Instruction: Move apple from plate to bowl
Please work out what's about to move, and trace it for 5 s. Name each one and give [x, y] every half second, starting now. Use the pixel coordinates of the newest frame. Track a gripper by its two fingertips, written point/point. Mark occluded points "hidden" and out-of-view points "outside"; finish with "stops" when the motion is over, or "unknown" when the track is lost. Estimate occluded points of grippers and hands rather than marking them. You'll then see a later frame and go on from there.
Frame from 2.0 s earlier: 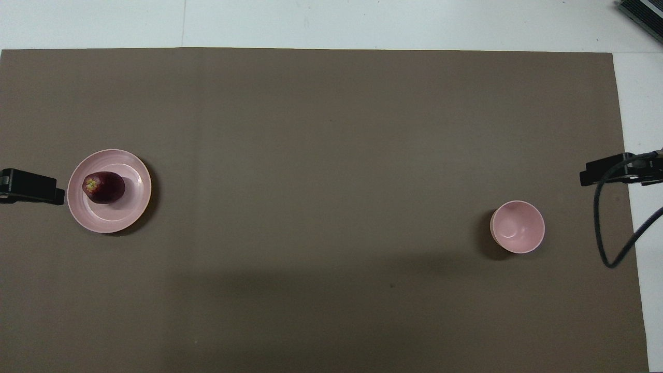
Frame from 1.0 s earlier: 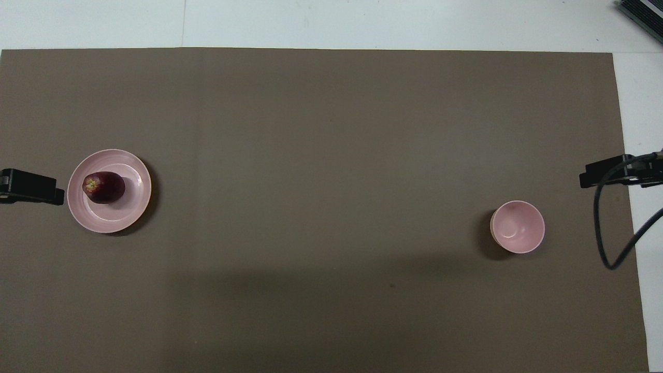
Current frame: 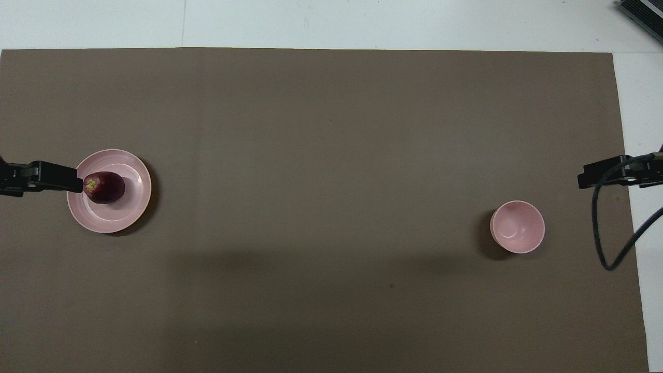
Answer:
dark red apple: [104, 188] [104, 188] [104, 188] [104, 188] [104, 188] [104, 188] [105, 185] [108, 179] [123, 179] [164, 175] [196, 166]
robot's left gripper: [75, 186]/[18, 190] [68, 172]/[19, 177] [89, 168]/[47, 172] [114, 178]/[76, 182] [123, 185]/[86, 188] [122, 188]/[89, 190] [120, 187]/[91, 188] [113, 179]/[85, 178] [133, 178]/[110, 182] [184, 170]/[170, 179] [209, 160]/[203, 171]
robot's right gripper: [638, 181]/[582, 182] [638, 182]/[582, 183] [638, 183]/[582, 184] [637, 186]/[582, 187] [637, 188]/[581, 189] [636, 192]/[580, 193] [626, 202]/[572, 199] [590, 215]/[542, 198] [552, 228]/[512, 199] [513, 235]/[476, 198] [470, 230]/[441, 182]

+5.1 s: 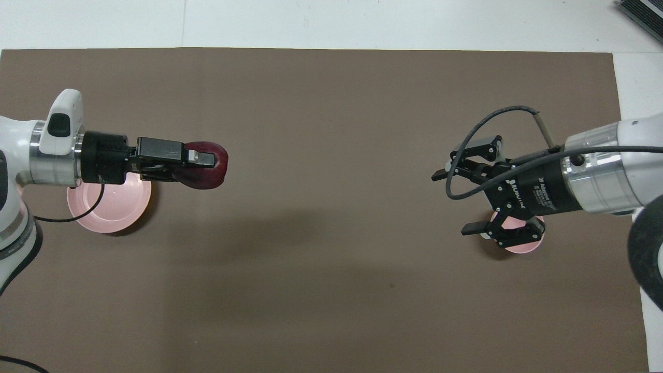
dark red apple: [202, 165] [272, 169] [321, 180] [333, 185] [333, 184] [338, 185] [339, 185] [340, 185] [357, 186] [394, 193] [443, 191]
robot's left gripper: [215, 160]/[210, 171] [286, 164]/[275, 175] [336, 175]/[320, 184] [348, 180]/[331, 188] [348, 178]/[331, 187] [354, 180]/[336, 188] [355, 180]/[337, 188] [356, 179]/[338, 188] [351, 169]/[327, 184] [311, 160]/[283, 177] [232, 150]/[195, 162]
robot's right gripper: [461, 228]/[434, 178] [410, 215]/[389, 162] [370, 200]/[356, 144] [361, 193]/[349, 138] [355, 206]/[341, 153] [369, 211]/[353, 160] [345, 213]/[331, 165] [344, 210]/[332, 168] [352, 205]/[341, 164] [399, 212]/[376, 176] [459, 190]/[426, 166]

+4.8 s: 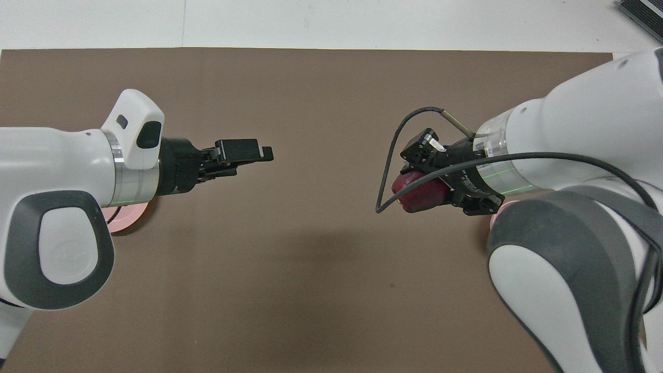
dark red apple: [421, 191] [475, 191] [514, 202] [521, 227] [514, 233] [514, 229] stops
robot's left gripper: [268, 153]/[235, 168] [180, 152]/[136, 158] [134, 180]/[82, 178] [71, 176]/[9, 179] [13, 174]/outside [26, 181]/outside [35, 182]/outside [41, 183]/outside [35, 189]/outside stops
robot's right gripper: [437, 199]/[406, 171] [482, 189]/[445, 171] [541, 202]/[505, 192] [536, 224]/[505, 216] [529, 233]/[500, 226] [539, 223]/[502, 214] [584, 196]/[540, 191] [632, 193]/[580, 187] [647, 193]/[589, 190] [652, 193]/[593, 190] [662, 188]/[603, 183]

